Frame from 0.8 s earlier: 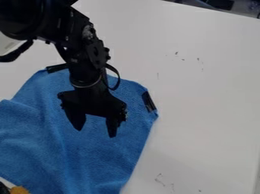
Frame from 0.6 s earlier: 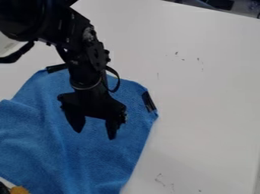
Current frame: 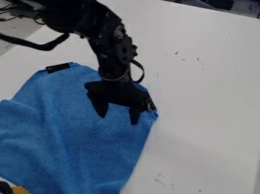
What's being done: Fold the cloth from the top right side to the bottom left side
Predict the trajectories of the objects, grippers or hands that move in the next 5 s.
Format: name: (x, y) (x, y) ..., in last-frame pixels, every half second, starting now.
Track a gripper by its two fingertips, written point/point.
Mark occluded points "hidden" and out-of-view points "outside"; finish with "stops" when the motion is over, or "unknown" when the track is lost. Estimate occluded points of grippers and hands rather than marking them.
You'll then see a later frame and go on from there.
blue cloth with black tape: (68, 138) (68, 138) (69, 137) (75, 133) (82, 128) (96, 122) (103, 118) (100, 119) (93, 126) (89, 127) (87, 127)
black robot gripper: (103, 117)/(134, 124) (136, 109)/(165, 116) (142, 108)/(170, 114) (149, 101)/(165, 105) (155, 96)/(162, 97) (165, 88)/(172, 89) (165, 78)/(172, 79) (145, 71)/(152, 71) (105, 84)/(112, 83) (74, 106)/(80, 105) (69, 119)/(76, 118)

